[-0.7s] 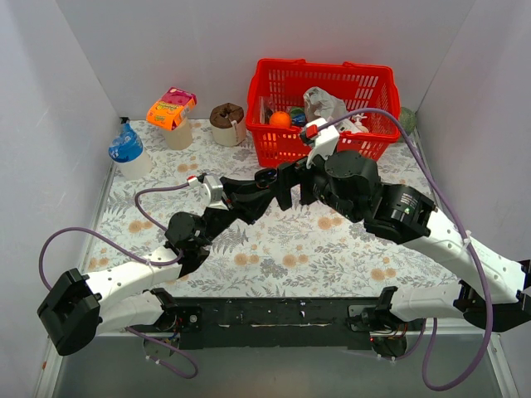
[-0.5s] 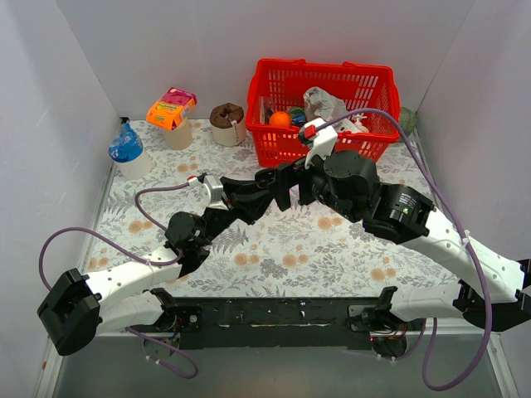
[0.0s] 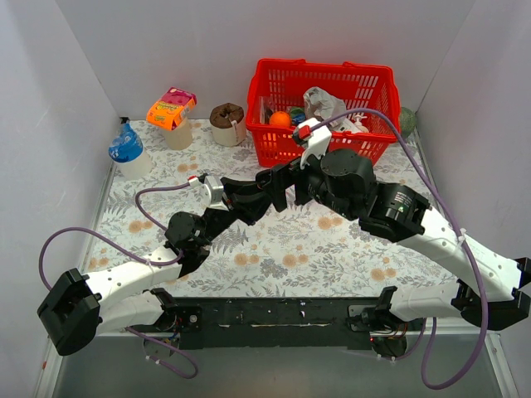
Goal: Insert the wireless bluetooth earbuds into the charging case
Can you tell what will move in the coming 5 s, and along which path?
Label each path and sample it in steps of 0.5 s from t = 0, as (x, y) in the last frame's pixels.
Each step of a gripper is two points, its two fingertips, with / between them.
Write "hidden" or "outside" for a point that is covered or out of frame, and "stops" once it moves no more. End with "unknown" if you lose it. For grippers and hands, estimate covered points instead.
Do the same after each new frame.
black earbud charging case: (265, 178) (266, 178) (266, 178) (266, 178) (266, 179) (266, 180) (266, 180) (266, 180) (267, 188) (269, 196) (270, 202)
robot's left gripper: (275, 181)/(279, 188) (275, 182)/(280, 188) (275, 182)/(280, 189) (275, 182)/(279, 189) (274, 182)/(279, 189) (275, 183)/(279, 190) (275, 183)/(280, 190) (276, 183)/(280, 191) (276, 184)/(280, 191) (277, 199)/(280, 208) (279, 202)/(282, 210)
robot's right gripper: (264, 186)/(293, 169) (259, 183)/(288, 167) (264, 182)/(292, 168) (273, 179)/(301, 166) (275, 177)/(302, 161) (269, 179)/(297, 163) (269, 176)/(297, 161) (270, 176)/(299, 161) (271, 174)/(299, 158) (277, 165)/(301, 154) (265, 186)/(284, 173)

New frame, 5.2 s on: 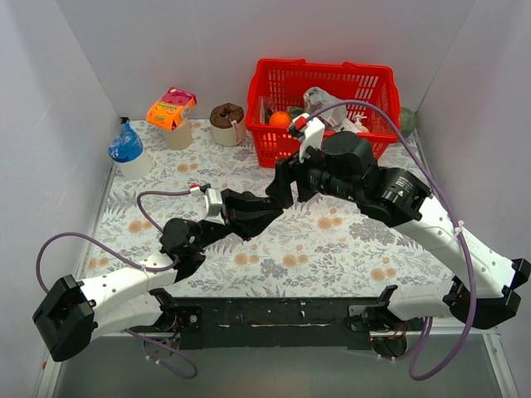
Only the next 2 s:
black earbud charging case: (270, 203) (236, 177) (233, 191) (231, 205) (227, 210)
robot's left gripper: (279, 200)/(282, 208) (239, 181)/(244, 181) (227, 214)/(231, 210) (231, 214)/(238, 209) (204, 216)/(223, 201)
robot's right gripper: (267, 190)/(287, 175) (291, 194)/(317, 185) (286, 215)/(309, 204) (290, 214)/(314, 203) (295, 217)/(321, 207)

